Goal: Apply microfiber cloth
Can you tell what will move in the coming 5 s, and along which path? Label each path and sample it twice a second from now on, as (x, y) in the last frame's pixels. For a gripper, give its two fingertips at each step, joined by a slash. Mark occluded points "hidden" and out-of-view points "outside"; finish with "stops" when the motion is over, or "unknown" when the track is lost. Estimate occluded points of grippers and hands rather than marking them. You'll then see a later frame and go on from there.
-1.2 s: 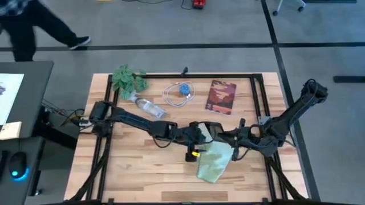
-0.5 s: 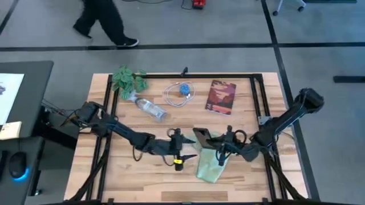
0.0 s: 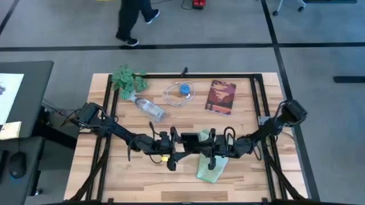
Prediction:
black smartphone: (190, 143) (190, 146) (181, 148) (170, 147) (162, 144) (158, 143) (156, 143) stops
left gripper: (189, 140)/(191, 153) (191, 145)/(192, 149) (182, 147)/(182, 149) (172, 147)/(172, 149) (163, 146)/(163, 147) (158, 142)/(158, 147) (153, 139)/(155, 147) (152, 135)/(154, 143) (149, 126)/(150, 134) (144, 115)/(142, 124) (139, 112)/(138, 120)
right gripper: (192, 144)/(192, 146) (192, 146)/(192, 149) (199, 144)/(198, 150) (207, 142)/(206, 152) (208, 142)/(206, 152) (207, 142)/(206, 152) (206, 141)/(205, 151) (211, 138)/(211, 147) (220, 134)/(221, 140) (230, 128)/(230, 131) (236, 122)/(236, 123)

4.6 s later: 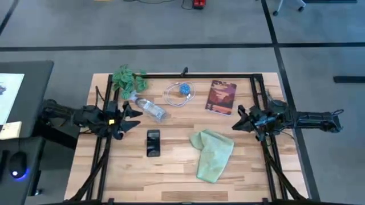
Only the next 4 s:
right gripper: (232, 127)/(232, 129) (237, 121)/(237, 122) (229, 118)/(230, 120) stops

